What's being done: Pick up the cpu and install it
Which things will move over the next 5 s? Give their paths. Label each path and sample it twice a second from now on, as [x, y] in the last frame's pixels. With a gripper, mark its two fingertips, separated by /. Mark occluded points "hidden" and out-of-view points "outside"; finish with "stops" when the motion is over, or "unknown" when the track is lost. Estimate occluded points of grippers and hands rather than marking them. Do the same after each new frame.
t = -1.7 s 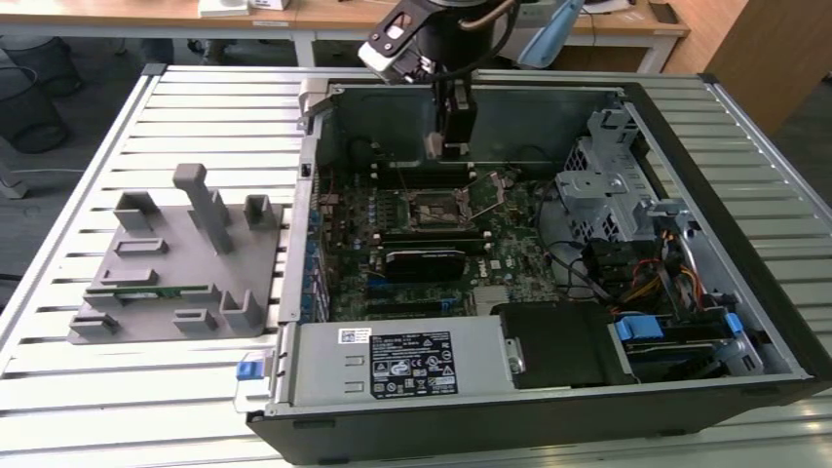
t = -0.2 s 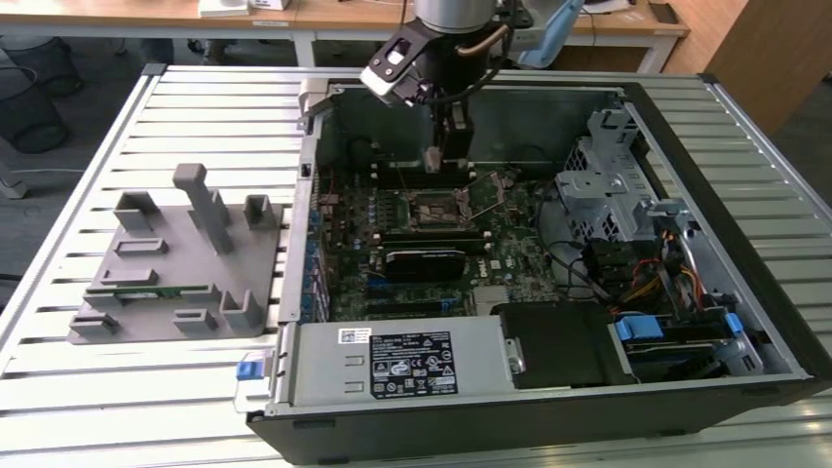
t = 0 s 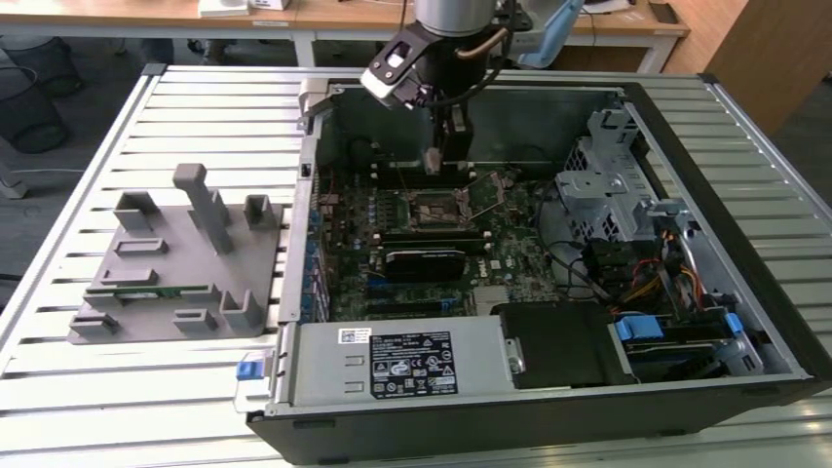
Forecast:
square silver CPU: [446, 159] [445, 162] [444, 167] [443, 172] [443, 175] [443, 178] [442, 181] [442, 185] [441, 189] [440, 192] [439, 196]
gripper: [447, 178]/[441, 155] [446, 181]/[441, 158] [445, 185]/[441, 162] [444, 190]/[440, 167] [444, 193]/[440, 170] [443, 196]/[439, 173] [443, 199]/[439, 177] [442, 203]/[438, 180] [441, 206]/[437, 183] [440, 209]/[437, 186] [440, 213]/[436, 191]

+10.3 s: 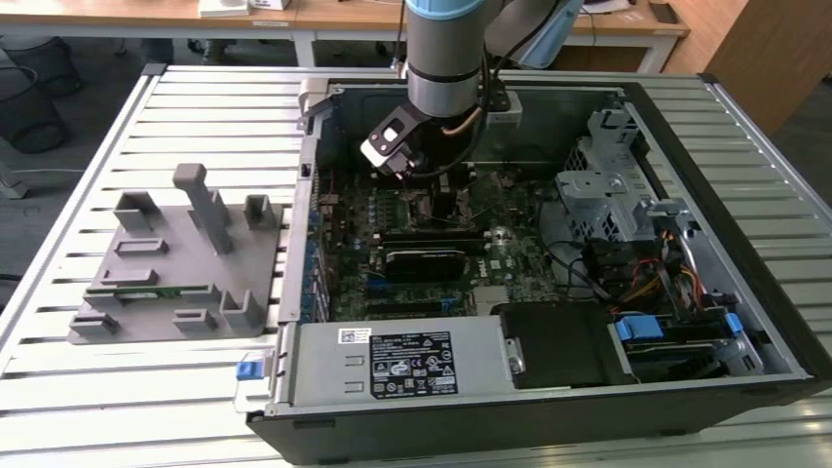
gripper: [438, 225]/[435, 198] [438, 220]/[435, 198] [437, 215]/[436, 202] [437, 208]/[437, 206] [437, 205]/[437, 205] [437, 204]/[437, 204] [437, 204]/[437, 203] [437, 202]/[437, 202] [438, 200]/[438, 200] stops

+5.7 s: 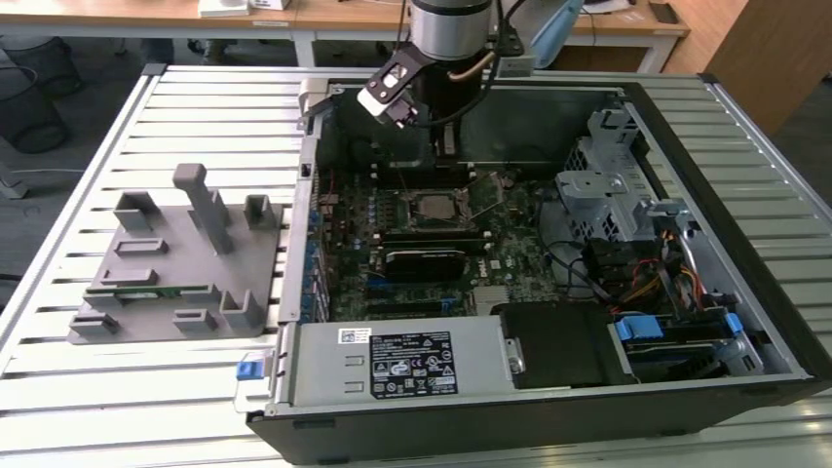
gripper: [440, 180]/[440, 179] [440, 180]/[440, 180] [442, 183]/[442, 183] [457, 183]/[457, 183] [470, 183]/[470, 183] [476, 182]/[476, 182] [478, 182]/[478, 182] [479, 182]/[479, 182] [487, 181]/[487, 180] [493, 181]/[493, 181] [498, 181]/[498, 181]

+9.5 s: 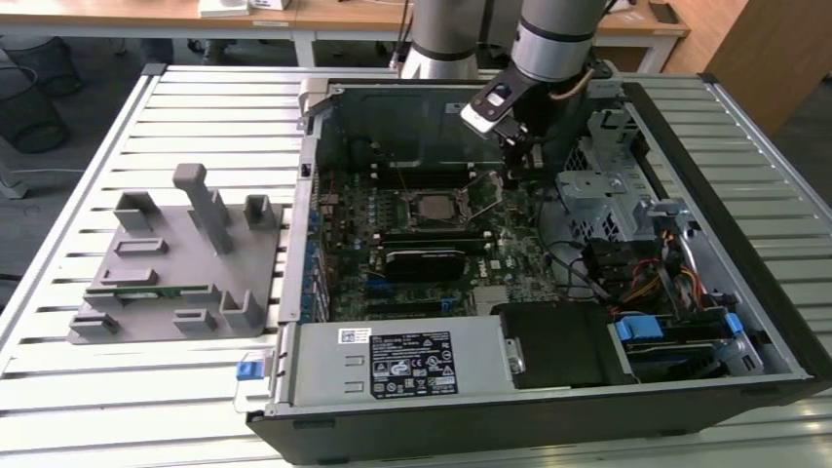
metal CPU socket load plate: [482, 195] [480, 193] [475, 191] [469, 190] [466, 189] [463, 189] [455, 192] [438, 204] stops
gripper: [507, 190]/[507, 190] [503, 186]/[503, 186] [495, 185]/[495, 185] [485, 185]/[485, 185] [478, 186]/[477, 185] [476, 186]/[475, 186] [472, 187]/[472, 186] [465, 189]/[465, 189] [450, 191]/[450, 191] [437, 193]/[437, 193] [430, 196]/[430, 196]

